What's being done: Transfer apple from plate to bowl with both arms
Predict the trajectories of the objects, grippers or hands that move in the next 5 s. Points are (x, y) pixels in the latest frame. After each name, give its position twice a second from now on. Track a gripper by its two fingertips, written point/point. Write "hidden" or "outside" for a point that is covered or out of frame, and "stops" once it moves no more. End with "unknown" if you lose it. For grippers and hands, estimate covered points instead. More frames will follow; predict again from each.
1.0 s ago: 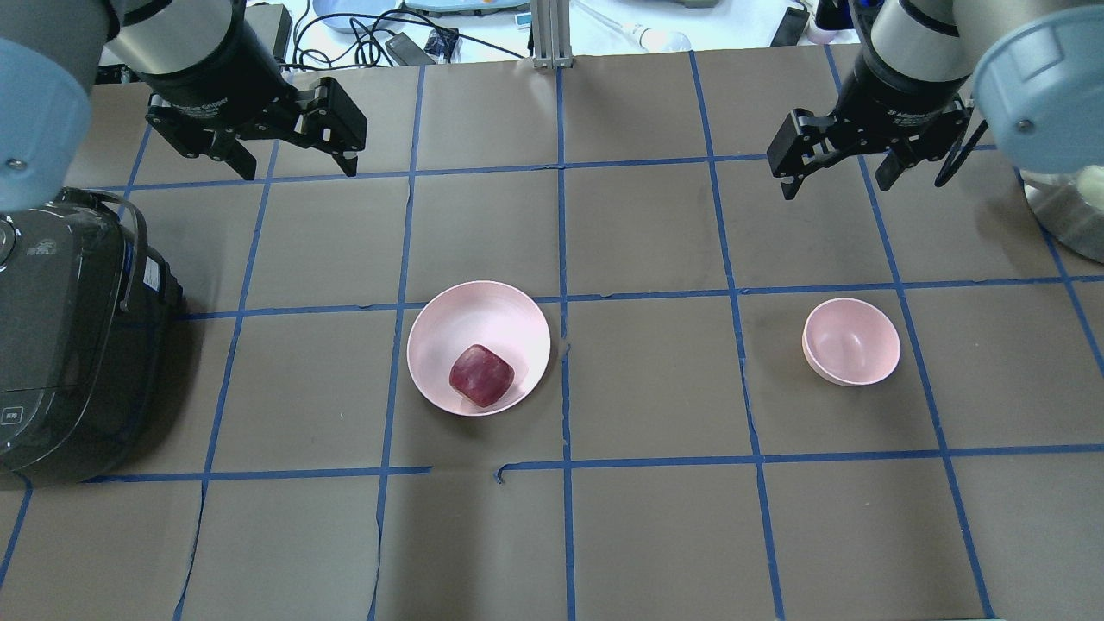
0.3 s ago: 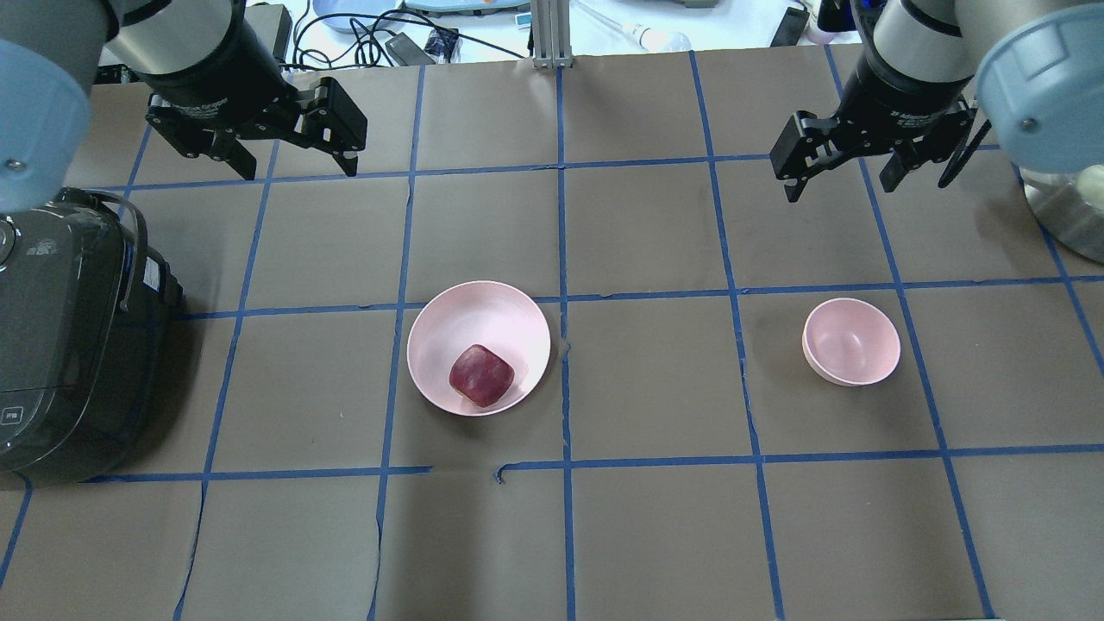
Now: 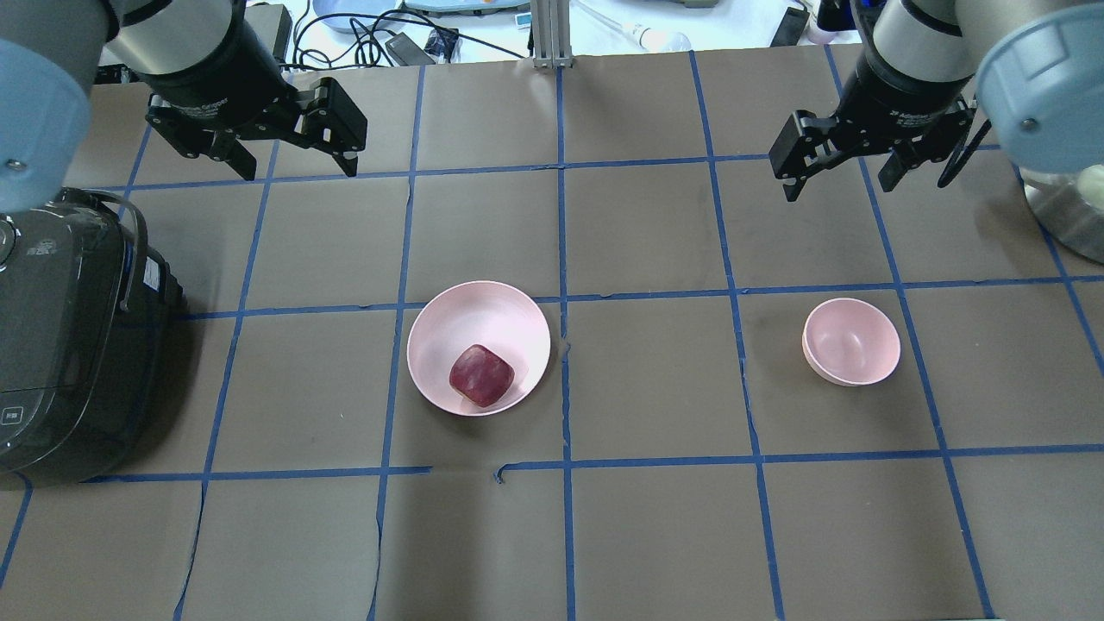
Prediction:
red apple: (481, 374) (481, 374) (481, 374) (481, 374) (485, 374) (490, 374) (493, 375) (496, 376) (500, 376) (503, 344) (510, 297)
small pink bowl: (850, 342) (850, 342) (850, 342) (850, 342) (850, 342) (850, 342) (850, 342) (850, 342) (840, 328) (796, 296) (691, 318)
robot's left gripper: (257, 173)/(350, 169) (256, 174)/(350, 170) (273, 205)/(362, 198) (334, 280)/(411, 265) (402, 328)/(466, 298) (451, 368)/(499, 328) (455, 390)/(504, 349) (464, 396)/(512, 354) (476, 400)/(521, 359) (479, 370)/(524, 334) (483, 314)/(531, 276)
robot's right gripper: (792, 193)/(879, 185) (791, 194)/(879, 187) (793, 202)/(880, 195) (797, 197)/(884, 190) (865, 203)/(948, 204) (874, 266)/(943, 261) (845, 331)/(907, 325) (843, 346)/(892, 342) (871, 330)/(875, 330) (830, 300)/(834, 300) (714, 323)/(718, 323)

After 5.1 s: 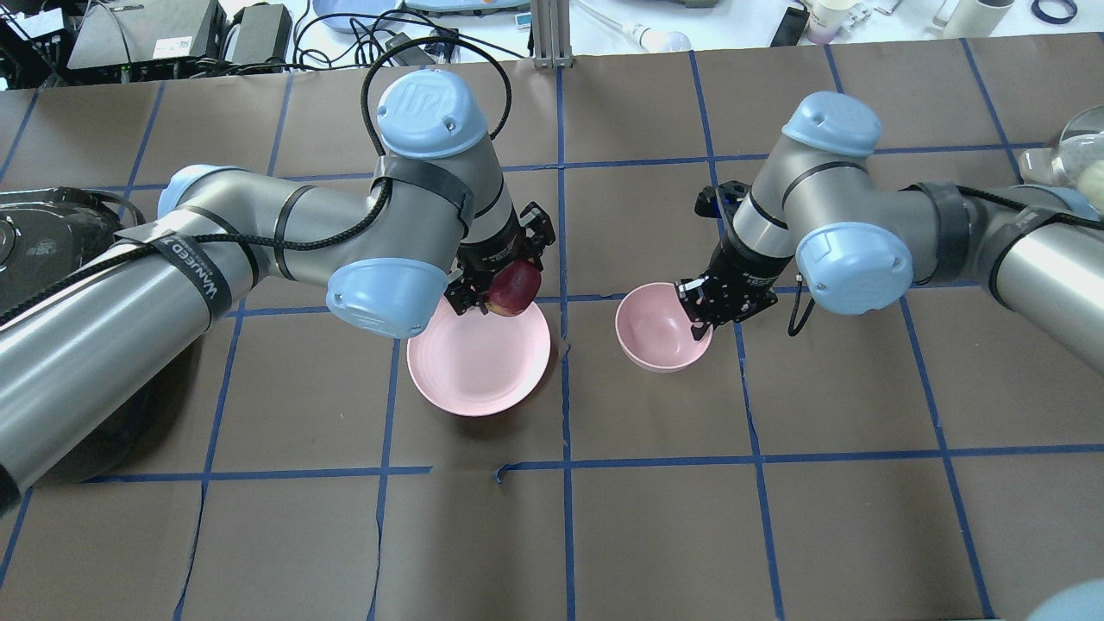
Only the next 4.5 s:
red apple: (512, 285) (533, 282) (581, 296) (622, 322) (646, 343) stops
small pink bowl: (662, 326) (642, 345) stops
robot's left gripper: (486, 308)/(534, 269) (509, 305)/(552, 261) (559, 324)/(595, 274) (617, 353)/(647, 301) (630, 369)/(658, 321) (626, 366)/(659, 313) (590, 290)/(637, 237) (520, 215)/(598, 173) (428, 224)/(522, 217) (286, 181)/(379, 188)
robot's right gripper: (697, 333)/(701, 333) (674, 351)/(679, 351) (671, 318)/(713, 318) (757, 272)/(824, 273) (829, 235)/(909, 235) (844, 203)/(929, 204) (848, 174)/(941, 178) (792, 178)/(886, 174) stops

